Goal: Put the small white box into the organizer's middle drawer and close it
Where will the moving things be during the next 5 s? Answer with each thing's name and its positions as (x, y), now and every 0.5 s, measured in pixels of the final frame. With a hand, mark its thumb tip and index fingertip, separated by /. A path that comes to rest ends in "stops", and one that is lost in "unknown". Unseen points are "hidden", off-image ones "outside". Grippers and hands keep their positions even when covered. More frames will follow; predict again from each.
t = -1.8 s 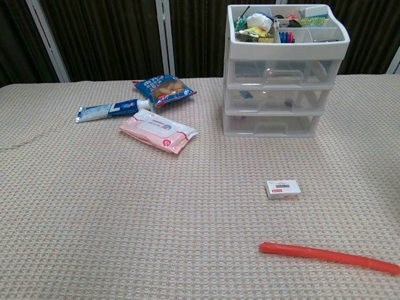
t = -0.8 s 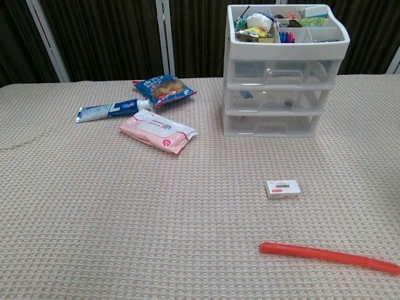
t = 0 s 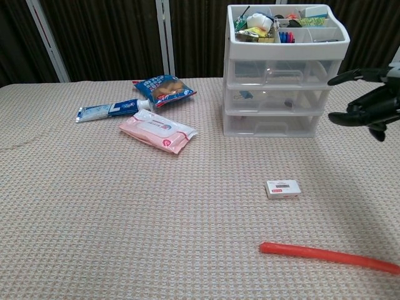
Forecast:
five-fingered robot hand: (329, 116)/(328, 83) (283, 122)/(290, 105) (253, 121)/(267, 112) (249, 114)/(263, 108) (252, 107)/(265, 103) (254, 103)/(263, 99) (256, 103)/(265, 99) (256, 109)/(265, 104) (257, 113)/(267, 108) (268, 111)/(278, 100) (301, 102)/(308, 76)

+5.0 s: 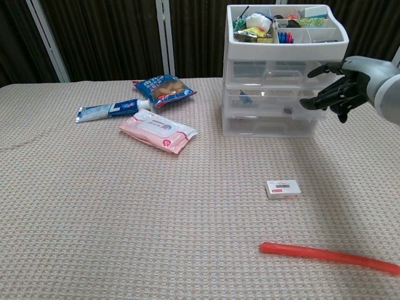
clear plastic drawer: (275, 99) (275, 99) (276, 100) (277, 104) (280, 112) (282, 116) stops
five-fingered robot hand: (301, 102)/(308, 76) (303, 110)/(308, 90) (303, 116)/(306, 104) (305, 118)/(307, 109) (312, 126)/(314, 116) (314, 125)/(316, 103) (321, 166)/(315, 120) (320, 187)/(313, 147) (310, 196)/(306, 163) (294, 198)/(292, 171) (286, 199)/(285, 175)

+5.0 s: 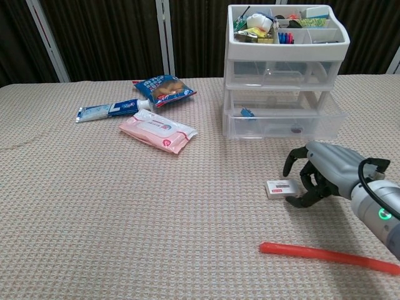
small white box: (283, 189) (281, 187) (281, 187) (281, 186) (285, 179) (305, 139) (324, 75) (301, 115) (298, 121) stops
five-fingered robot hand: (286, 199)/(285, 175) (283, 192)/(281, 172) (283, 192)/(281, 171) (283, 193)/(281, 172) (286, 188)/(286, 170) (305, 150)/(306, 131) (324, 86)/(327, 68) (313, 99)/(314, 69) (330, 100)/(324, 67) (358, 143)/(321, 98) (354, 177)/(298, 132)

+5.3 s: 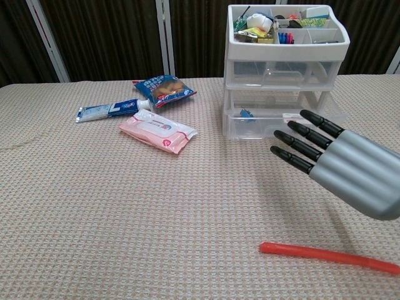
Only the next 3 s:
clear plastic drawer: (282, 116) (281, 115) (280, 109) (277, 100) (277, 94) stops
five-fingered robot hand: (328, 184)/(271, 149) (319, 180)/(267, 147) (316, 173)/(270, 139) (319, 159)/(280, 125) (324, 151)/(287, 117) (320, 148)/(286, 116) (322, 150)/(284, 114)

